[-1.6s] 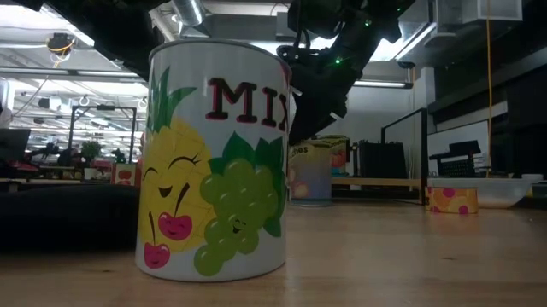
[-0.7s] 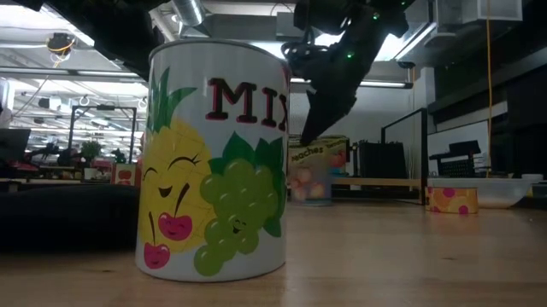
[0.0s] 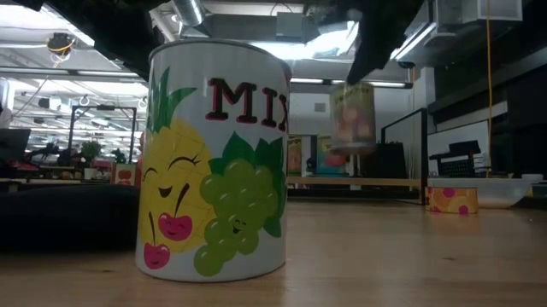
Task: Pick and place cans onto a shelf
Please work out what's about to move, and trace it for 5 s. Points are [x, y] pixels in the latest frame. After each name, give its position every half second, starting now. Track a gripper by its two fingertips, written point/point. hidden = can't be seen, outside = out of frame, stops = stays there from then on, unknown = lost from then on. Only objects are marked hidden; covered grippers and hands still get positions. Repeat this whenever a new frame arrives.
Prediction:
peaches can: [353, 119] [364, 113] [374, 108] [374, 115] [370, 132] [372, 148] [373, 153] [371, 156] stops
robot's left gripper: [186, 75]/[185, 75] [194, 62]/[193, 62] stops
robot's right gripper: [351, 83]/[351, 83] [373, 34]/[373, 34] [378, 62]/[378, 62] [375, 87]/[375, 87] [371, 110]/[371, 110] [370, 130]/[370, 130] [371, 132]/[371, 132] [369, 137]/[369, 137] stops

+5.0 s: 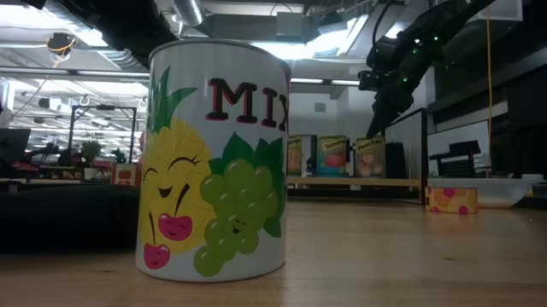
robot's left gripper: [195, 59]/[195, 59] [196, 61]/[194, 57] [201, 56]/[197, 47] [201, 56]/[197, 47] [201, 56]/[197, 47] [201, 56]/[197, 47] [208, 62]/[206, 56] [217, 66]/[218, 62] [135, 118]/[131, 119] [115, 143]/[110, 145] [119, 145]/[115, 147]
robot's right gripper: [369, 138]/[369, 138] [370, 138]/[369, 138] [370, 138]/[369, 138] [371, 115]/[370, 116] [383, 84]/[381, 88] [394, 62]/[387, 71] [404, 80]/[394, 90] [411, 107]/[401, 116] [410, 107]/[399, 116] [410, 106]/[399, 116] [406, 104]/[395, 113]

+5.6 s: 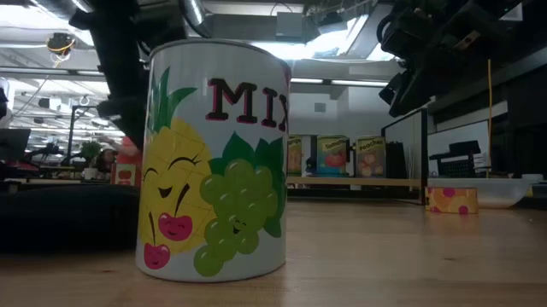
red and cream can: [127, 180] [127, 180] [127, 180] [127, 180] [127, 180] [121, 179] stops
robot's left gripper: [153, 154]/[151, 156] [146, 160]/[147, 162] [138, 162]/[140, 165] [136, 164]/[139, 165] [131, 174]/[133, 176] [131, 177]/[133, 177] [135, 179]/[141, 179] [147, 178]/[153, 177] [173, 157]/[177, 155] [134, 135]/[136, 136] [116, 150]/[119, 154]

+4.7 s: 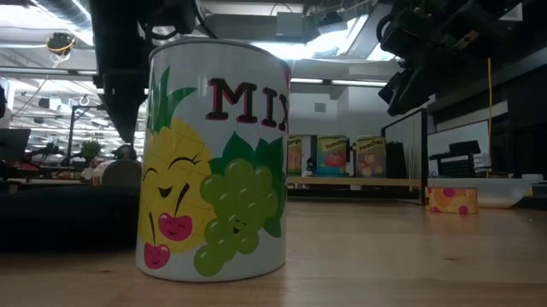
red and cream can: [118, 179] [118, 179] [118, 179] [123, 179] [125, 179] [137, 180] [139, 180] [141, 181] stops
robot's left gripper: [128, 141]/[130, 143] [112, 153]/[115, 158] [111, 161]/[117, 166] [106, 166]/[113, 172] [114, 163]/[120, 168] [121, 165]/[121, 165] [128, 158]/[128, 158] [152, 142]/[155, 145] [154, 141]/[160, 146] [154, 150]/[161, 156] [147, 167]/[152, 176]

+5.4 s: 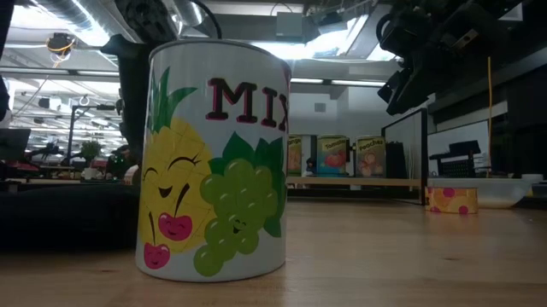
robot's left gripper: [144, 164]/[148, 174] [146, 166]/[148, 169] [144, 170]/[144, 170] [130, 181]/[130, 181] [127, 178]/[128, 182] [130, 173]/[135, 183] [148, 171]/[158, 180] [147, 171]/[158, 179] [141, 168]/[151, 177] [140, 166]/[150, 176] [130, 171]/[139, 181]

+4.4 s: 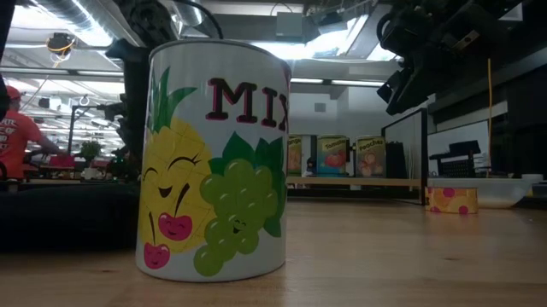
red and cream can: [156, 181] hidden hidden hidden hidden hidden hidden [137, 107] [158, 130] hidden hidden
robot's left gripper: [143, 165]/[153, 174] [131, 171]/[140, 181] [125, 179]/[130, 185] [129, 178]/[129, 179] [126, 175]/[126, 175] [148, 146]/[148, 146] [150, 105]/[150, 105] [104, 96]/[104, 96] [128, 113]/[129, 113] [146, 136]/[149, 135] [153, 145]/[160, 142]

